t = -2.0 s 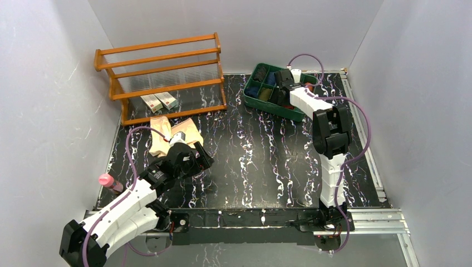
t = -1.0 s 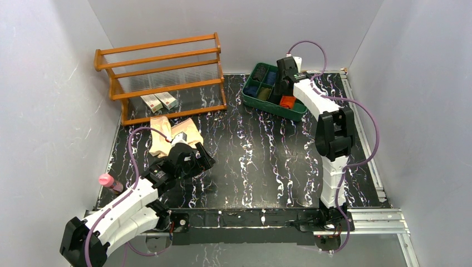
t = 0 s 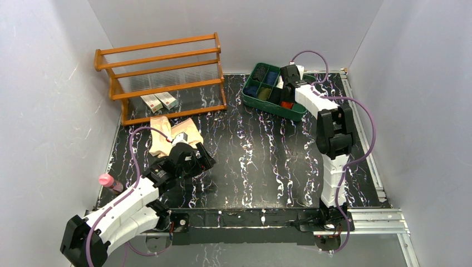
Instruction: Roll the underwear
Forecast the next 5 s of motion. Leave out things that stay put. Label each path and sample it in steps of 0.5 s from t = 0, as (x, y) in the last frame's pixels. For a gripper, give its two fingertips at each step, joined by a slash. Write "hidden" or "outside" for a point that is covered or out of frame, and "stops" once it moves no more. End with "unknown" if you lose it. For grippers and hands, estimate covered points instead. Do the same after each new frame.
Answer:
beige underwear: (175, 136) (175, 136) (175, 136) (175, 136) (176, 136) (177, 136) (185, 139) (207, 150) (233, 174) stops
robot's left gripper: (197, 168)/(214, 162) (197, 168)/(214, 162) (195, 168)/(212, 163) (184, 154)/(206, 149) (158, 151)/(178, 143) (158, 157)/(169, 151) (170, 140)/(171, 139) (214, 150)/(214, 150) (229, 194)/(243, 195) (200, 182)/(223, 181) (195, 193)/(214, 191)
robot's right gripper: (287, 100)/(292, 101) (287, 88)/(293, 89) (290, 96)/(293, 96) (281, 80)/(298, 83) (268, 113)/(281, 117) (251, 141)/(263, 143) (251, 145)/(262, 147) (252, 143)/(264, 144) (251, 137)/(264, 137) (236, 144)/(248, 141) (218, 151)/(228, 142)

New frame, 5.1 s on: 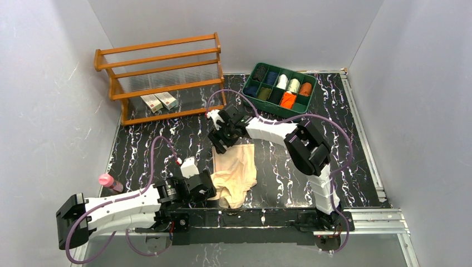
beige underwear: (234, 175) (235, 174) (240, 172) (247, 171) (249, 171) (250, 170) (242, 163) (230, 160) (231, 179) (236, 177) (237, 171)
robot's left gripper: (198, 193)/(214, 191) (211, 192)/(213, 192) (200, 184)/(201, 184) (200, 171)/(217, 170) (214, 160)/(225, 159) (222, 154)/(223, 154) (211, 144)/(212, 144) (195, 142)/(196, 142) (186, 153)/(187, 153) (198, 157)/(199, 157) (182, 146)/(198, 146)
robot's right gripper: (217, 152)/(227, 142) (218, 145)/(219, 144) (249, 133)/(249, 133) (267, 139)/(267, 139) (267, 141)/(267, 141) (268, 140)/(268, 140) (266, 132)/(266, 132) (258, 139)/(258, 139) (258, 146)/(258, 146) (261, 147)/(261, 147) (257, 130)/(271, 130)

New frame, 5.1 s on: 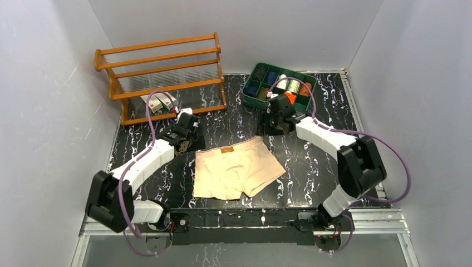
robot's left gripper: (185, 146)/(200, 145) (201, 169)/(215, 167) (200, 160)/(214, 159) (191, 166)/(205, 162) (188, 183)/(198, 178) (194, 183)/(199, 180) (196, 185)/(197, 184) (192, 185)/(200, 180) (187, 185)/(200, 177) (185, 177)/(201, 169) (186, 177)/(195, 171)
robot's right gripper: (256, 134)/(267, 134) (262, 165)/(268, 165) (266, 166)/(275, 167) (245, 139)/(251, 140) (203, 149)/(209, 148) (199, 148)/(206, 145) (202, 147)/(204, 145) (198, 145)/(208, 140) (204, 138)/(218, 133) (215, 133)/(228, 133) (209, 134)/(221, 134)

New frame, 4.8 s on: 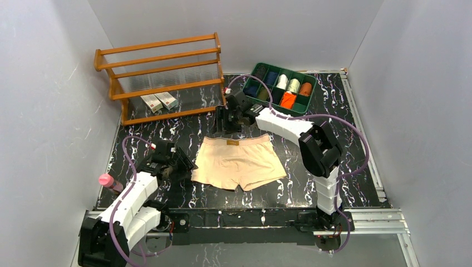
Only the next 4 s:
beige underwear: (239, 163) (239, 163) (239, 163) (239, 163) (239, 163) (239, 161) (239, 157) (249, 158) (253, 159)
robot's left gripper: (186, 175)/(196, 168) (188, 180)/(193, 176) (190, 179)/(192, 178) (191, 178)/(192, 178) (191, 178)/(192, 177) (192, 171)/(193, 170) (205, 159)/(206, 159) (245, 162)/(246, 162) (266, 168)/(267, 168)
robot's right gripper: (213, 133)/(225, 133) (202, 133)/(214, 131) (199, 136)/(209, 134) (200, 142)/(209, 139) (203, 140)/(208, 138) (202, 138)/(203, 138) (211, 124)/(212, 124) (241, 130)/(241, 130) (258, 131)/(259, 131)

